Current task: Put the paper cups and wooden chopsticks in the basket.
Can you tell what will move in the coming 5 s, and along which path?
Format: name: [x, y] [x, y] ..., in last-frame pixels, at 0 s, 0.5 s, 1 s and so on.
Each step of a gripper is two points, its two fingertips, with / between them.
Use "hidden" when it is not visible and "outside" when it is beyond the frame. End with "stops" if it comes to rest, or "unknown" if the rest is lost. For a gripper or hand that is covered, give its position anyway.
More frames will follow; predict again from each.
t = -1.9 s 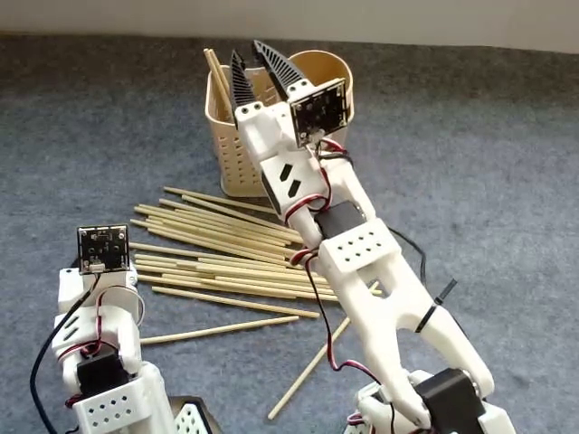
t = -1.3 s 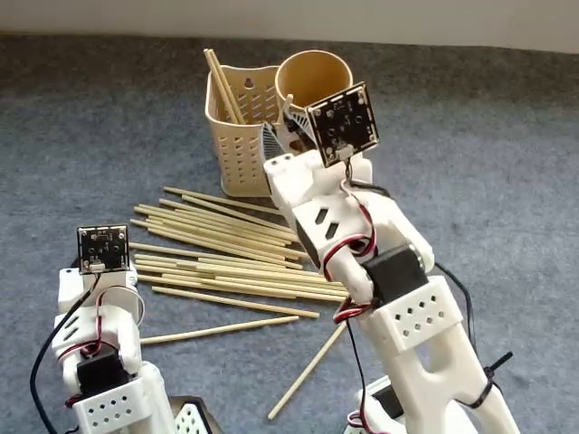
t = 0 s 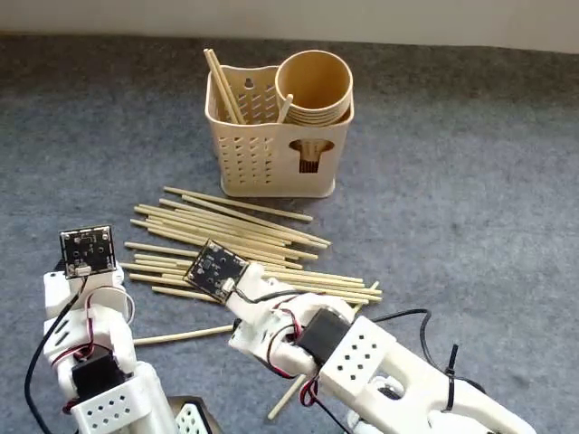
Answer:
wooden chopstick: [212, 332] [212, 332] [211, 330] [217, 330] [228, 332] [242, 329] [270, 306] [273, 337] stops
wooden chopstick: [324, 349] [324, 349] [324, 349] [326, 351] [329, 353] [332, 356] [337, 358] stops
right gripper: [249, 322]/[260, 306] [242, 337]/[253, 318] [237, 337]/[246, 318] [238, 337]/[246, 322] [242, 340]/[248, 329] [253, 339]/[258, 331] [288, 322]/[293, 315] [289, 324]/[297, 315] [252, 331]/[263, 315] [244, 326]/[257, 308] [250, 335]/[261, 319]

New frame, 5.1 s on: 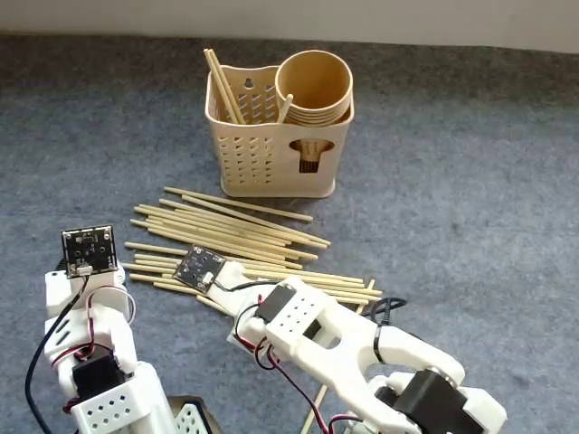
wooden chopstick: [273, 337] [286, 351] [273, 331] [264, 257] [254, 184] [259, 99] [262, 46] [254, 82] [248, 139] stops
right gripper: [251, 337]/[261, 321] [261, 342]/[266, 334] [263, 329]/[269, 322] [256, 253]/[264, 248] [249, 178]/[259, 173] [254, 89]/[265, 86] [257, 31]/[268, 29] [254, 39]/[268, 35] [267, 89]/[286, 82] [297, 162]/[318, 156] [327, 235]/[349, 230]

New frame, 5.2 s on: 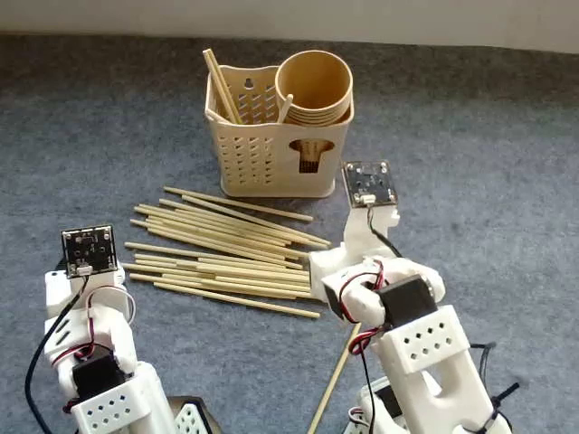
wooden chopstick: [343, 360] [343, 360] [343, 360] [351, 349] [359, 338] [357, 307] [341, 246] [325, 185] [312, 107] [293, 56] [273, 65]
wooden chopstick: [298, 288] [298, 288] [298, 288] [298, 287] [298, 286] [299, 291] [300, 306] [301, 320] [301, 326] stops
wooden chopstick: [299, 282] [299, 282] [299, 282] [299, 276] [299, 270] stops
right gripper: [339, 264]/[362, 259] [344, 303]/[366, 299] [353, 324]/[371, 321] [363, 310]/[378, 309] [373, 296]/[384, 297] [371, 264]/[380, 266] [349, 206]/[360, 207] [328, 147]/[340, 148] [316, 77]/[330, 76] [303, 28]/[318, 29] [281, 31]/[296, 31]

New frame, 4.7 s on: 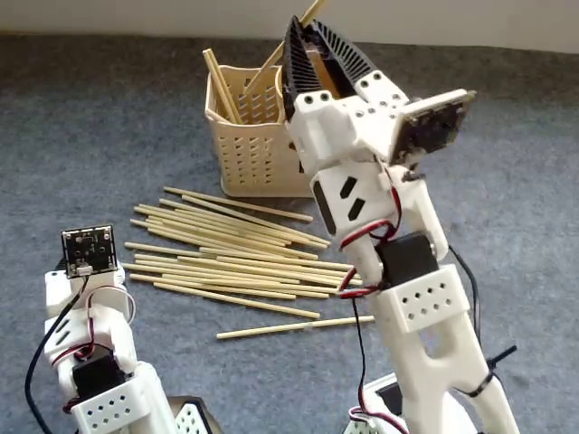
wooden chopstick: [283, 46] [267, 78] [268, 100] [268, 122] [269, 139] stops
wooden chopstick: [301, 326] [301, 326] [301, 326] [301, 326] [301, 326] [301, 326] [301, 326] [301, 326] [301, 326] [301, 323] [291, 321]
left gripper: [71, 255]/[80, 254] [71, 255]/[80, 254] [74, 254]/[83, 253] [77, 252]/[87, 252] [89, 246]/[100, 247] [135, 220]/[152, 224] [177, 239]/[192, 247] [218, 268]/[230, 282] [259, 297]/[267, 317] [269, 314]/[273, 327] [263, 315]/[267, 324]
right gripper: [295, 17]/[310, 19] [272, 40]/[286, 39] [299, 92]/[311, 91] [327, 145]/[336, 144] [359, 189]/[366, 187] [415, 197]/[421, 196] [442, 202]/[447, 201] [461, 206]/[466, 206] [481, 210]/[486, 210] stops

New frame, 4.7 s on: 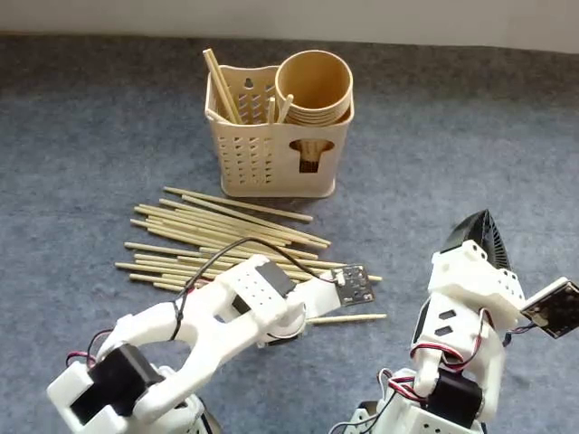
wooden chopstick: [301, 322] [285, 320] [268, 317] [268, 317] [266, 314] [262, 308] [258, 300] [252, 269] [240, 253] [225, 237] [197, 208]
left gripper: [270, 320]/[272, 329] [259, 311]/[263, 321] [249, 303]/[253, 312] [257, 301]/[266, 317] [260, 305]/[267, 318] [260, 304]/[264, 312] [259, 295]/[264, 301] [253, 262]/[260, 268] [241, 246]/[247, 250] [224, 230]/[232, 233] [193, 202]/[204, 203]
right gripper: [485, 211]/[489, 211] [485, 211]/[489, 211] [485, 211]/[489, 211] [485, 211]/[489, 211] [483, 212]/[487, 212] [481, 212]/[486, 212] [481, 212]/[486, 212] [461, 212]/[466, 212] [394, 221]/[399, 220] [341, 244]/[346, 242] [340, 269]/[346, 268]

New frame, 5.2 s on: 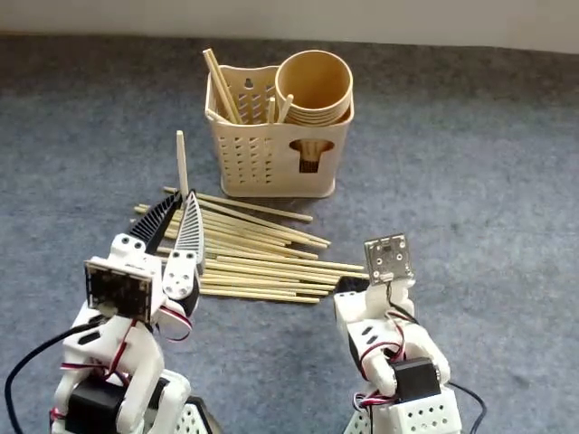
wooden chopstick: [186, 196] [170, 171] [142, 158] [142, 158] [134, 135] [172, 71] [205, 19] [216, 33] [226, 59] [231, 97] [233, 106]
left gripper: [181, 191]/[193, 191] [163, 165]/[175, 162] [145, 152]/[156, 151] [145, 152]/[156, 151] [138, 132]/[151, 129] [165, 61]/[178, 61] [201, 1]/[215, 1] [208, 11]/[220, 9] [213, 29]/[227, 28] [208, 59]/[233, 58] [188, 77]/[220, 80]
right gripper: [340, 279]/[346, 278] [346, 308]/[352, 307] stops

